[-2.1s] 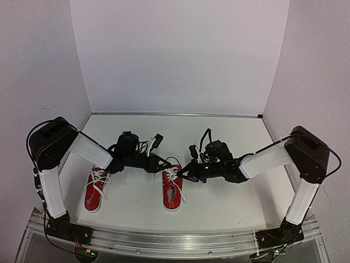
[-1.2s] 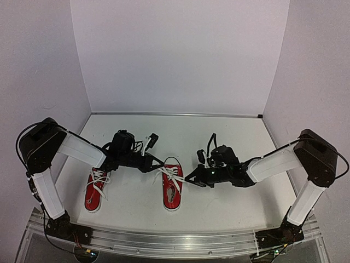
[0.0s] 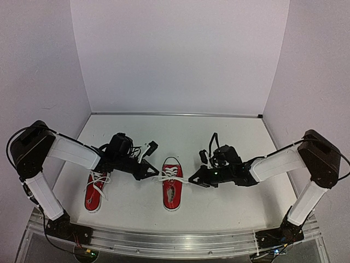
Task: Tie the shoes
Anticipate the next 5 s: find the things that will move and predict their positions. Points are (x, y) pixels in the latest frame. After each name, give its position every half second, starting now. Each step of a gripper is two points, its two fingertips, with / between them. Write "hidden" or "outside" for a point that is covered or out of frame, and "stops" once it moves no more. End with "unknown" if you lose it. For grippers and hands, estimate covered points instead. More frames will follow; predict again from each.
left gripper: (159, 174)/(159, 172) (156, 180)/(157, 177) (153, 173)/(154, 171) (153, 177)/(155, 175) (153, 176)/(155, 173) (162, 174)/(166, 170) (176, 174)/(185, 166) (179, 176)/(188, 173) (160, 163)/(165, 159) (146, 169)/(150, 165) (153, 184)/(156, 180)
right gripper: (188, 181)/(188, 179) (184, 181)/(185, 178) (185, 178)/(185, 175) (185, 178)/(185, 175) (185, 178)/(185, 175) (186, 178)/(186, 176) (188, 179)/(188, 177) (189, 179)/(189, 176) (189, 179)/(189, 176) (201, 175)/(200, 173) (192, 177)/(192, 174)

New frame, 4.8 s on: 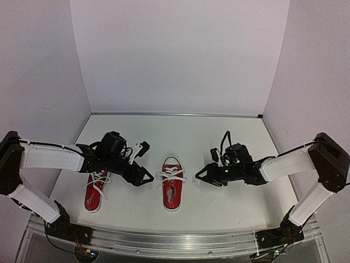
left gripper: (151, 181)/(154, 178) (156, 189)/(159, 186) (158, 190)/(161, 187) (161, 189)/(163, 186) (161, 187)/(163, 185) (158, 186)/(160, 184) (160, 189)/(162, 187) (158, 188)/(159, 185) (153, 184)/(155, 182) (150, 185)/(152, 182) (148, 187)/(150, 185)
right gripper: (196, 178)/(195, 175) (184, 175)/(184, 172) (182, 181)/(180, 177) (178, 179)/(176, 176) (180, 180)/(177, 176) (181, 182)/(179, 179) stops

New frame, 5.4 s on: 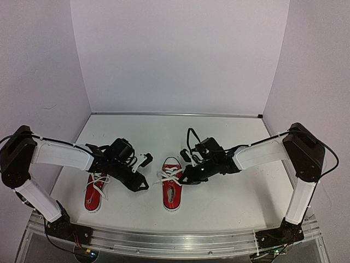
left gripper: (147, 190)/(149, 186) (150, 174)/(153, 170) (159, 174)/(161, 171) (164, 174)/(166, 171) (164, 172)/(165, 170) (164, 171)/(164, 169) (161, 172)/(161, 170) (155, 172)/(156, 171) (152, 172)/(152, 170) (149, 172)/(149, 170) (147, 173)/(147, 171)

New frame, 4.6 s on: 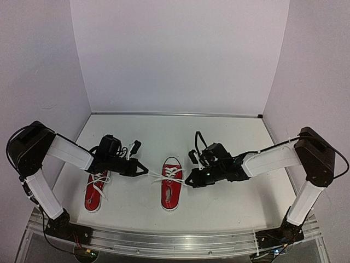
red sneaker with white laces: (171, 184) (170, 184) (170, 184) (171, 185) (171, 185) (171, 185) (171, 185) (171, 185) (157, 186) (127, 186) (124, 187)
left gripper: (148, 172)/(148, 170) (147, 173)/(147, 171) (149, 172)/(151, 169) (141, 156)/(143, 152) (129, 144)/(131, 140) (124, 161)/(127, 157) (123, 165)/(125, 161) (121, 164)/(124, 160) (119, 156)/(122, 152) (113, 143)/(116, 139) (116, 146)/(119, 141)
right gripper: (184, 183)/(184, 181) (184, 183)/(184, 181) (183, 177)/(182, 175) (192, 163)/(191, 160) (201, 157)/(200, 154) (199, 177)/(198, 173) (178, 185)/(178, 180) (173, 190)/(174, 185) (163, 191)/(165, 187) (133, 193)/(134, 188) (134, 181)/(135, 177)

